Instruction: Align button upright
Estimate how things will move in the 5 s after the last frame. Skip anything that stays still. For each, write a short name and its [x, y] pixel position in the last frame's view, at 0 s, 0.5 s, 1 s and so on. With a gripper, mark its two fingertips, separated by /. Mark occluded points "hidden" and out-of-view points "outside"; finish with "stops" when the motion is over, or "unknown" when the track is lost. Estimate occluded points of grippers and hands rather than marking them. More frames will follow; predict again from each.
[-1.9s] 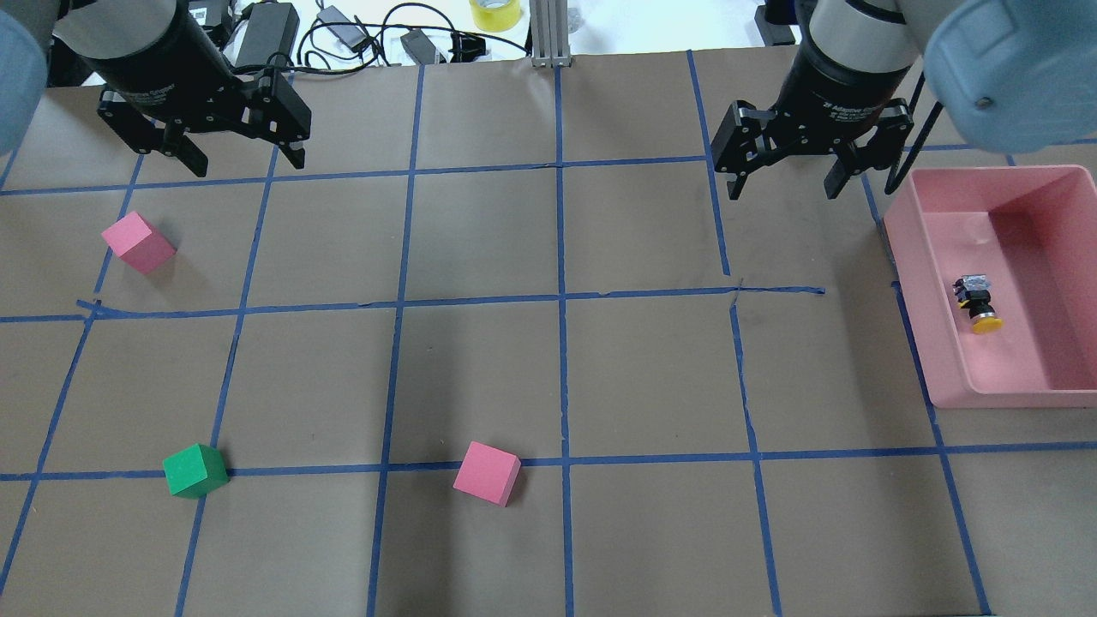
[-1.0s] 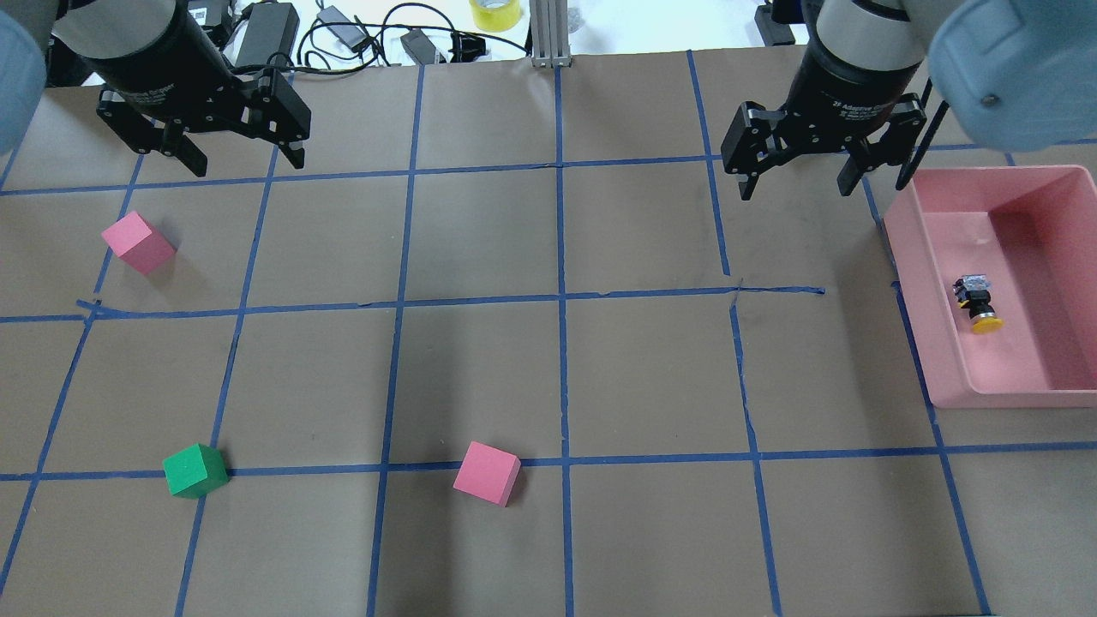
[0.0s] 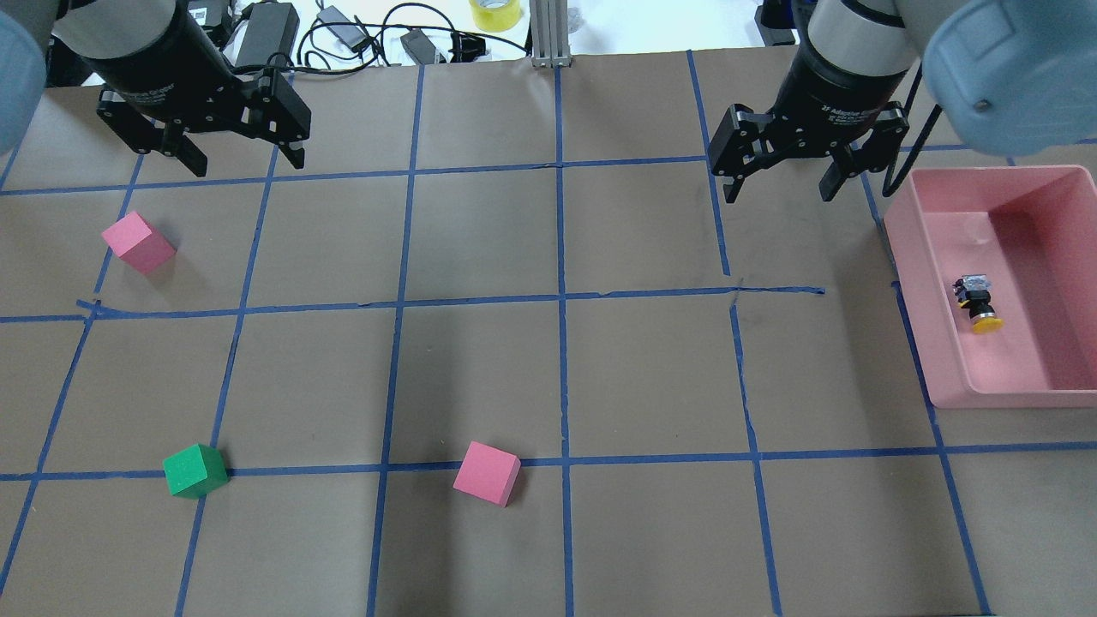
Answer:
robot's right gripper: [730, 196]/[819, 195] [755, 185]/[844, 186] [861, 172]/[950, 179] [920, 173]/[1006, 176] [953, 211]/[1036, 213] [988, 242]/[1066, 248] [973, 277]/[1043, 287] [962, 291]/[1027, 302] [966, 311]/[1006, 318] [994, 302]/[1021, 305] [1032, 267]/[1036, 267]

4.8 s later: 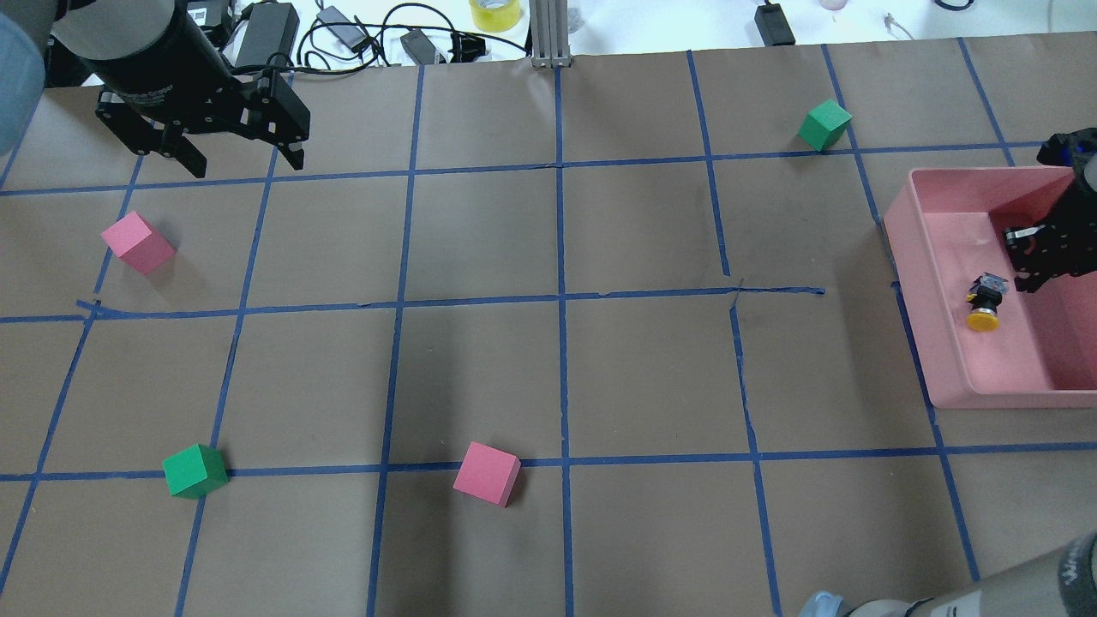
yellow-capped black push button: [986, 302] [986, 302] [986, 302] [985, 302] [984, 302] [983, 303] [987, 306] [1000, 301] [1024, 281] [1013, 221] [897, 175]
robot's left gripper: [207, 170]/[297, 162] [207, 170]/[296, 162] [207, 170]/[296, 162] [207, 170]/[296, 162] [207, 170]/[296, 162] [205, 170]/[294, 162] [192, 172]/[282, 161] [190, 175]/[280, 165] [195, 174]/[286, 161] [216, 173]/[307, 155] [238, 168]/[328, 153]
robot's right gripper: [1023, 282]/[1031, 283] [1028, 256]/[1031, 257] [997, 272]/[1062, 278] [970, 285]/[1041, 294] [959, 305]/[1028, 312] [954, 316]/[1022, 323] [959, 326]/[1019, 333] [977, 329]/[1007, 333] [997, 312]/[1029, 316] [1022, 250]/[1056, 254] [870, 190]/[903, 189]

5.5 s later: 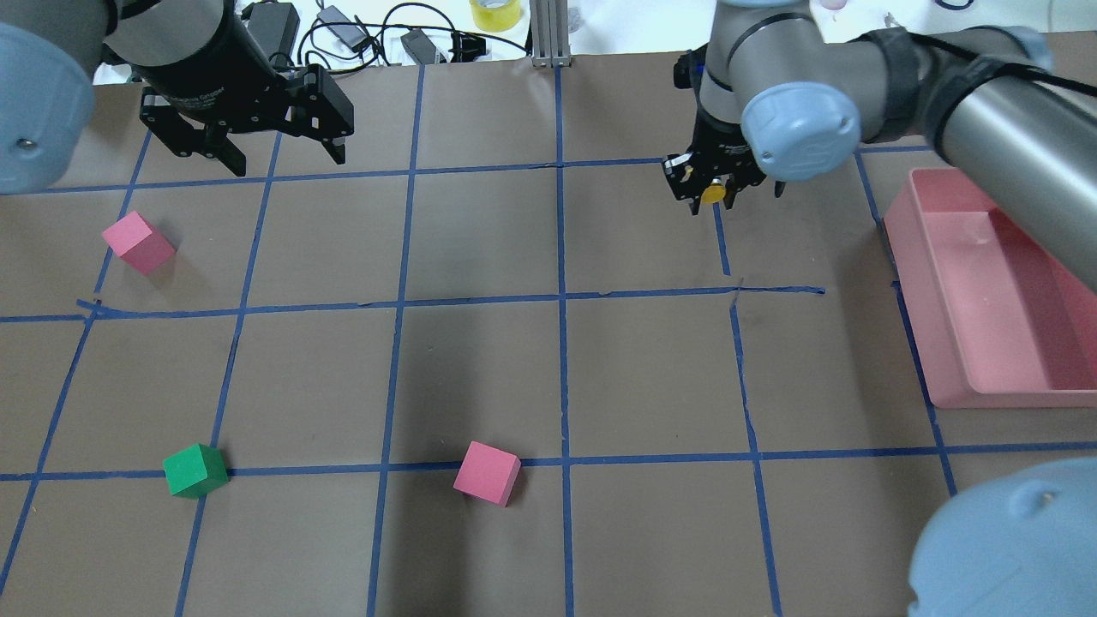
yellow-capped black push button: [711, 178] [620, 208] [561, 222] [550, 233] [549, 243] stops
robot's left gripper: [247, 169]/[338, 157] [247, 167]/[338, 158] [250, 167]/[339, 161] [255, 190]/[344, 183] [254, 200]/[342, 191] [270, 189]/[354, 175] [292, 204]/[373, 196] [332, 245]/[409, 241] [370, 272]/[441, 265] [399, 291]/[466, 280] [432, 304]/[493, 294]
robot's right gripper: [700, 207]/[729, 202] [609, 235]/[635, 230] [546, 248]/[571, 243] [534, 265]/[559, 259] [539, 275]/[564, 271] [538, 279]/[567, 273] [526, 272]/[583, 256] [582, 255]/[645, 240] [689, 205]/[765, 195] [712, 197]/[793, 183] [734, 190]/[817, 176]

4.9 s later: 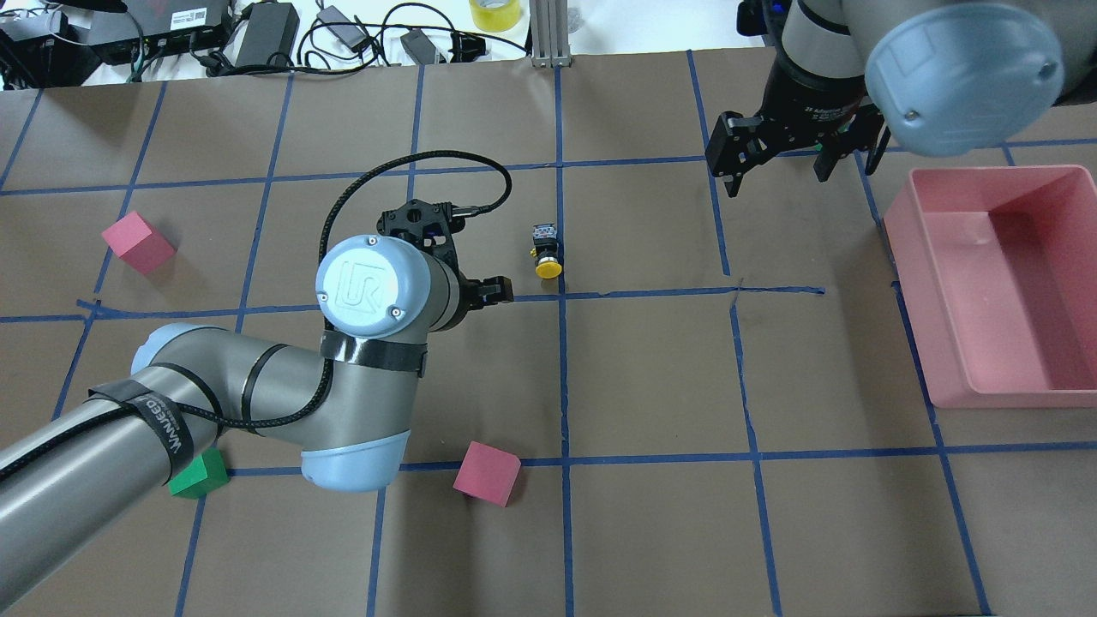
robot's left gripper: [428, 303]/[491, 293] [462, 292]/[518, 283] [490, 263]/[544, 258] [494, 254]/[548, 252] [504, 256]/[556, 254] [513, 260]/[564, 259] [522, 263]/[568, 261] [532, 262]/[559, 261] [537, 241]/[563, 240] [537, 234]/[564, 234] [535, 265]/[561, 256]
robot's right gripper: [731, 190]/[814, 176] [755, 190]/[841, 178] [764, 194]/[851, 182] [763, 196]/[850, 186] [764, 200]/[851, 188] [766, 200]/[854, 188] [768, 201]/[855, 189] [768, 201]/[855, 189] [768, 199]/[855, 187] stops

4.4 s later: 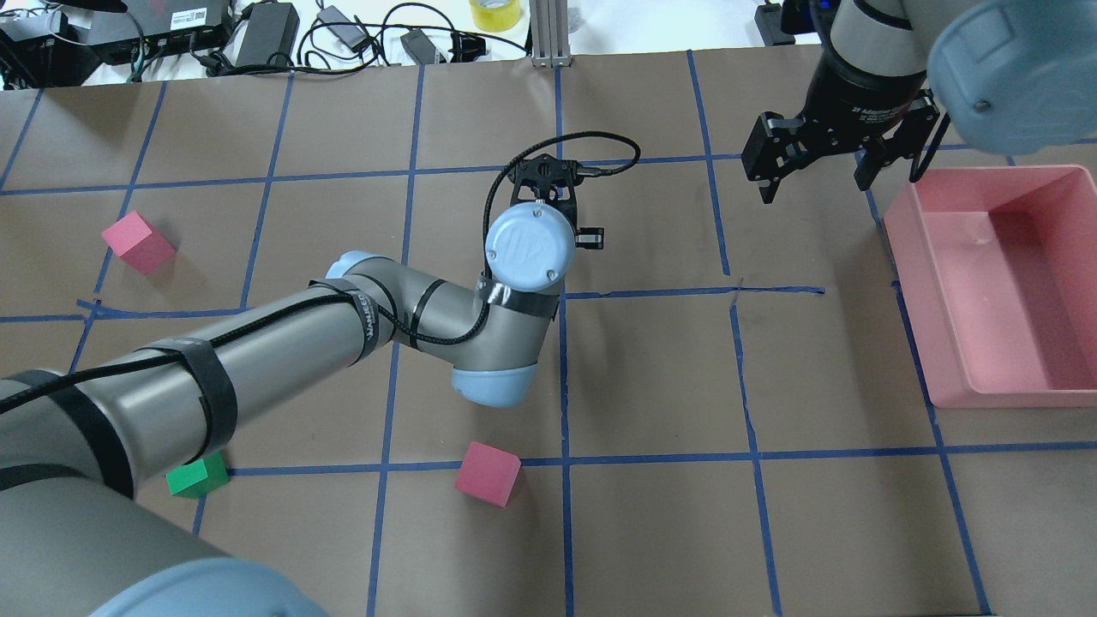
robot's left gripper: [539, 233]/[565, 233] [531, 257]/[558, 251] [557, 280]/[578, 260] [568, 281]/[582, 256] [561, 288]/[573, 264] [564, 286]/[576, 262] [561, 285]/[573, 261] [559, 288]/[573, 260] [527, 275]/[559, 221] [477, 250]/[525, 200] [402, 234]/[473, 202]

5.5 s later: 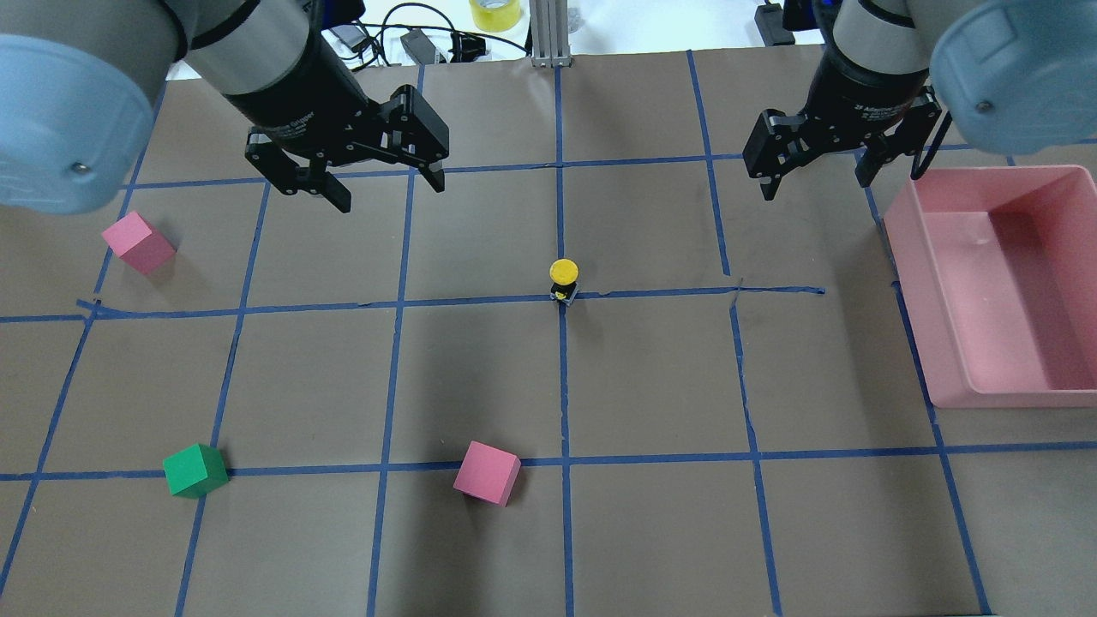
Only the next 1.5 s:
robot's left gripper: [354, 205]/[439, 185] [290, 184]/[380, 193] [281, 190]/[368, 199] [260, 194]/[347, 197]

